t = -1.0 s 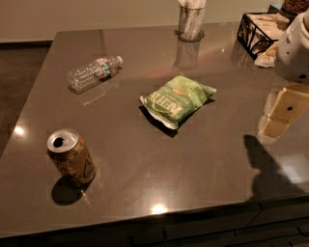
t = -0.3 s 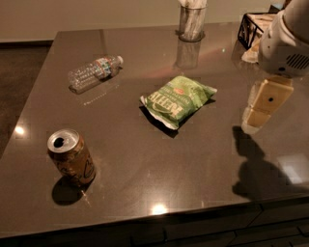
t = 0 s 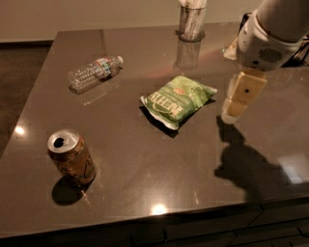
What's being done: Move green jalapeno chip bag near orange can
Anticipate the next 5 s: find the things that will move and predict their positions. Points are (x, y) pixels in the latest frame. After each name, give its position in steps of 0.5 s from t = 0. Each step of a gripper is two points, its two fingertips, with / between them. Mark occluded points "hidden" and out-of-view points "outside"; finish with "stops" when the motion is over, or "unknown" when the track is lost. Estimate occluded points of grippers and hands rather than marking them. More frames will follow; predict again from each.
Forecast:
green jalapeno chip bag: (177, 101) (177, 101) (177, 101) (177, 101) (177, 101) (176, 101) (173, 100) (161, 105) (149, 110) (135, 120) (125, 128)
robot gripper: (228, 120)/(225, 55) (208, 115)/(207, 57) (193, 114)/(193, 63) (189, 115)/(189, 68) (187, 115)/(186, 70) (184, 113)/(184, 79) (181, 106)/(181, 93) (171, 109)/(171, 97) (161, 111)/(160, 101) (147, 121)/(146, 111) (137, 128)/(136, 118)

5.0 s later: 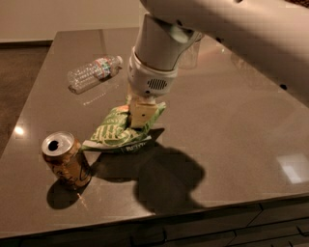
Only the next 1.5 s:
green jalapeno chip bag: (125, 128) (124, 132) (123, 135) (123, 138)
orange can: (67, 160) (65, 162) (62, 164) (61, 165)
robot gripper: (137, 128)/(136, 118) (137, 135)/(131, 107) (137, 142)/(127, 95) (137, 146)/(124, 88)

